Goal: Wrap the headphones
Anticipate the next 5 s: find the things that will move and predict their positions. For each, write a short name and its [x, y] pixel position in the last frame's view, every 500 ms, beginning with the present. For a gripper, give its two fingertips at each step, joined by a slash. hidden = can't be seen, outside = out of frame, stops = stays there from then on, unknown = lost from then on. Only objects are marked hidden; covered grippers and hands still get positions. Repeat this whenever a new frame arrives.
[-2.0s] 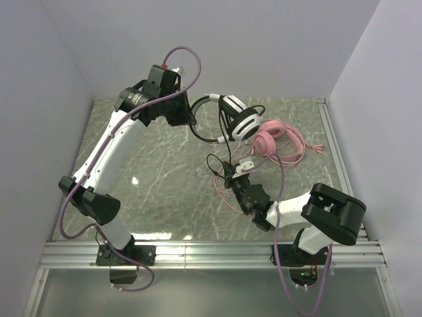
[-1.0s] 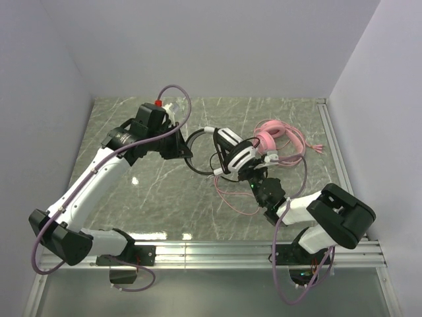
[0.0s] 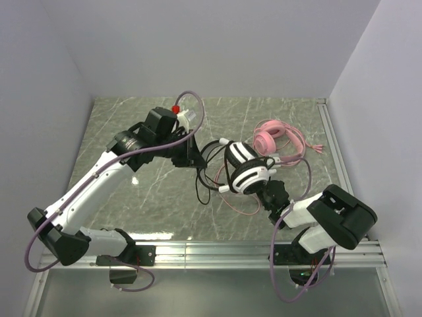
black and white headphones: [235, 167] [237, 132] [234, 132] [231, 133] [231, 133] [231, 133] [231, 133] [231, 133] [230, 132] [228, 131] [221, 115]
left gripper: [206, 166]/[204, 162] [206, 136]/[203, 132] [202, 136]/[199, 132] [200, 137]/[198, 133] [200, 137]/[197, 133] [200, 137]/[197, 133] [200, 136]/[197, 132] [200, 136]/[197, 132] [200, 135]/[197, 131] [197, 134]/[194, 130] [190, 119]/[187, 115]
right gripper: [254, 177]/[258, 173] [237, 164]/[250, 162] [242, 168]/[251, 160] [241, 177]/[247, 166] [238, 178]/[244, 167] [232, 178]/[237, 167] [229, 183]/[229, 171] [228, 187]/[227, 177] [224, 188]/[225, 183] [237, 180]/[238, 177] [249, 185]/[251, 182]

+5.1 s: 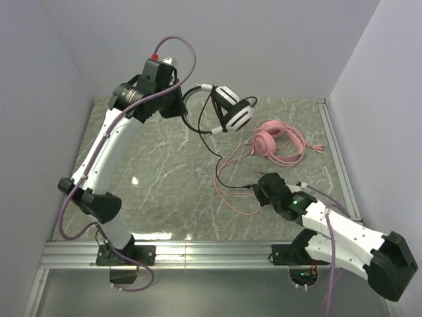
black and white headphones: [218, 109] [211, 93] [201, 86] [193, 85] [186, 84] [175, 85] [180, 88] [178, 99] [177, 110] [178, 109] [175, 98]
left gripper: [187, 114]/[185, 110] [184, 101]/[183, 96] [174, 96]/[174, 91] [167, 95]/[166, 91] [159, 95]/[158, 90] [151, 99]/[149, 95] [158, 104]/[157, 101] [159, 114]/[158, 110] [161, 124]/[159, 120] [160, 124]/[158, 121] [156, 114]/[155, 111]
right gripper: [252, 188]/[254, 185] [253, 188]/[255, 185] [259, 189]/[261, 186] [265, 191]/[268, 189] [272, 193]/[275, 191] [281, 195]/[284, 193] [284, 196]/[288, 195] [295, 192]/[299, 190] [310, 171]/[313, 170] [321, 154]/[323, 152] [322, 154]/[324, 152]

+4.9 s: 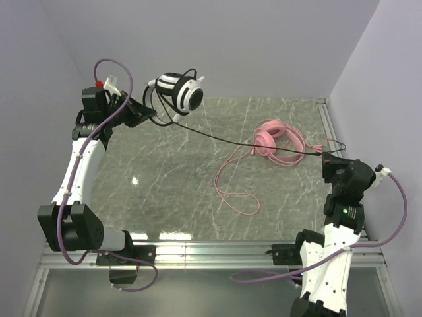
black and white headphones: [175, 98] [174, 93] [170, 90] [167, 96] [161, 102] [162, 98] [163, 95] [188, 136] [213, 178] [237, 208] [244, 206]
left gripper: [156, 114]/[155, 111] [156, 111]/[154, 108] [152, 110]/[151, 106] [149, 115]/[148, 111] [145, 122]/[144, 119] [148, 118]/[147, 115] [151, 114]/[150, 111] [169, 138]/[168, 135] [187, 164]/[186, 160] [210, 187]/[213, 183] [222, 198]/[226, 195]
right gripper: [322, 155]/[324, 152] [321, 153]/[323, 150] [318, 149]/[321, 147] [323, 144]/[326, 141] [324, 142]/[327, 140] [323, 144]/[325, 141] [321, 146]/[323, 143] [324, 141]/[326, 138] [327, 135]/[328, 132] [330, 128]/[331, 125] [322, 108]/[324, 106]

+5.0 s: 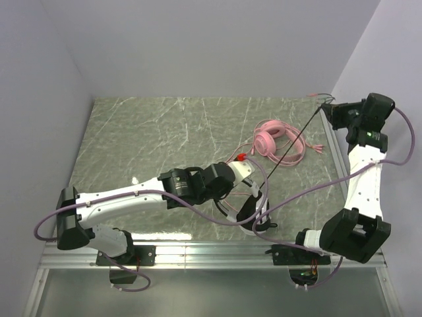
black and white headphones: [244, 206] [243, 190] [239, 163] [233, 142] [223, 116] [219, 103] [222, 112] [224, 129] [221, 147] [219, 154] [216, 166]
left gripper: [223, 199]/[227, 195] [223, 182]/[227, 179] [216, 153]/[221, 152] [207, 138]/[212, 136] [196, 121]/[198, 118] [192, 112]/[192, 107] [194, 117]/[194, 113] [195, 131]/[195, 127] [194, 146]/[192, 142] [192, 154]/[192, 150] [190, 163]/[192, 161]
right gripper: [321, 107]/[323, 104] [306, 91]/[308, 88] [296, 94]/[298, 92] [276, 121]/[279, 118] [257, 146]/[260, 143] [252, 155]/[255, 152] [254, 150]/[256, 148] [249, 146]/[252, 143] [245, 148]/[247, 144] [234, 144]/[236, 141] [231, 146]/[232, 143]

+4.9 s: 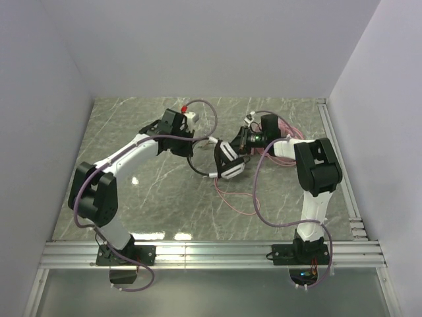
black and white headphones: [217, 158] [213, 186] [209, 180] [205, 174] [202, 170] [201, 169] [204, 168] [202, 163] [199, 160] stops
pink headphones: [280, 143] [280, 143] [280, 143] [280, 143] [280, 142] [284, 141] [289, 140] stops
left gripper: [191, 157]/[193, 154] [187, 180]/[191, 178] [183, 178]/[186, 175] [178, 176]/[181, 173] [175, 174]/[178, 171] [175, 175]/[178, 171] [179, 175]/[181, 172] [177, 173]/[179, 169] stops
right gripper: [230, 145]/[232, 143] [232, 147]/[233, 144] [232, 148]/[235, 137] [232, 148]/[237, 129] [233, 149]/[239, 129] [249, 147]/[253, 136] [255, 148]/[263, 135] [236, 156]/[250, 138] [210, 177]/[214, 156] [195, 189]/[196, 169] [192, 180]/[186, 166]

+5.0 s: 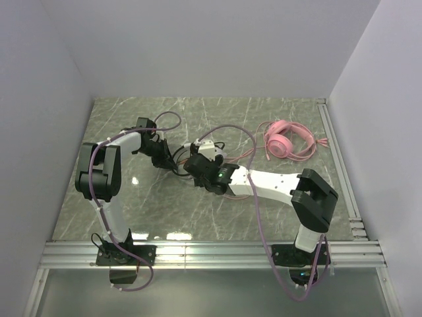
black and white headphones: [199, 159] [198, 159] [194, 152] [172, 127] [153, 106] [152, 100] [163, 100] [168, 106] [168, 111] [170, 113] [172, 114]
left gripper: [175, 170]/[177, 167] [174, 170]/[177, 167] [172, 165]/[174, 162] [159, 148]/[160, 144] [146, 133]/[147, 129] [147, 128]/[147, 124] [155, 128]/[155, 124] [159, 133]/[159, 130] [158, 138]/[158, 135] [159, 139]/[159, 136] [161, 140]/[161, 137]
right gripper: [192, 180]/[186, 166] [183, 171]/[181, 165] [178, 160]/[179, 156] [170, 127]/[171, 124] [164, 108]/[165, 105] [166, 111]/[167, 107] [169, 125]/[170, 121] [183, 131]/[190, 133] [185, 139]/[193, 147] [174, 143]/[182, 152] [175, 140]/[179, 145]

